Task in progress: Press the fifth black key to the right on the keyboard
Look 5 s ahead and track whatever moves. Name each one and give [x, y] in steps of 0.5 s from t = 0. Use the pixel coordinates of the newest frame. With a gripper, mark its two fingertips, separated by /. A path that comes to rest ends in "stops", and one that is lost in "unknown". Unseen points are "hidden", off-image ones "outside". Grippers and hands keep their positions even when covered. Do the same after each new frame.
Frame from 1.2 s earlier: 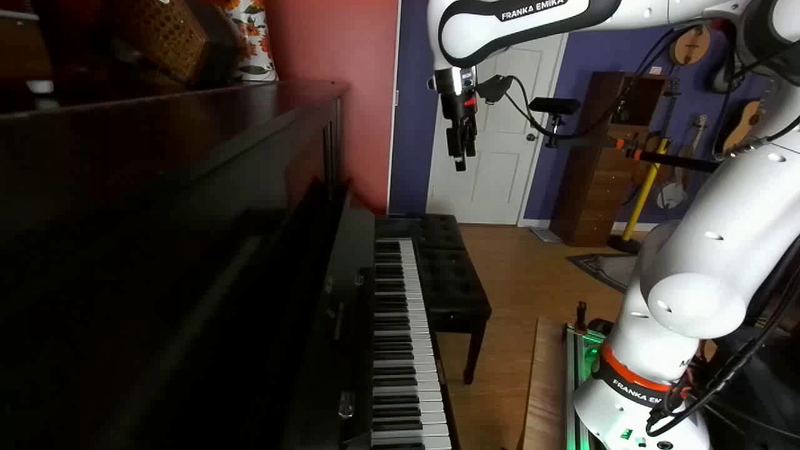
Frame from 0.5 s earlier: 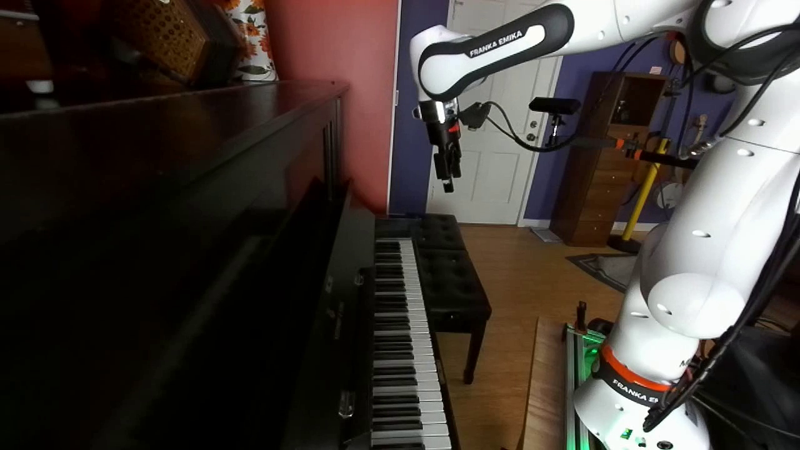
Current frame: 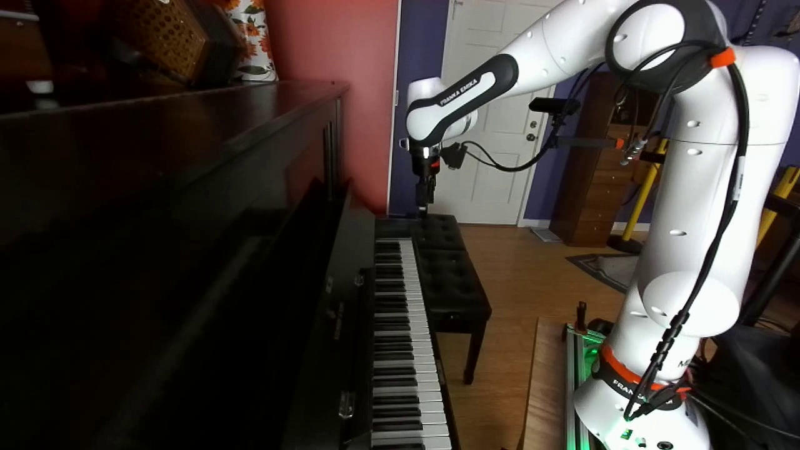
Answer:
gripper: [431, 205]/[425, 218] [428, 215]/[422, 227] [427, 223]/[422, 235] [419, 240]/[418, 246] [410, 250]/[410, 250] [409, 250]/[408, 250] [405, 254]/[405, 254] [402, 258]/[402, 258] stops

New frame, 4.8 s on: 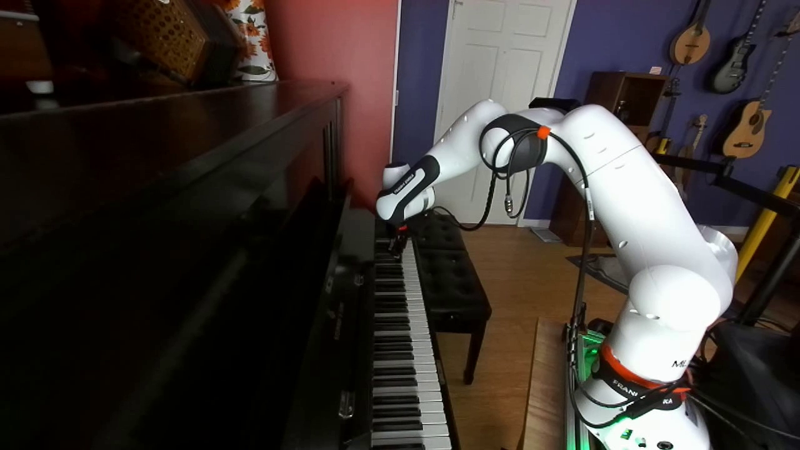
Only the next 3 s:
gripper: [400, 263]/[400, 263] [400, 264]/[400, 264] [399, 260]/[398, 261] [399, 244]/[392, 253] [401, 226]/[394, 240] [409, 211]/[402, 226] [415, 201]/[408, 216]

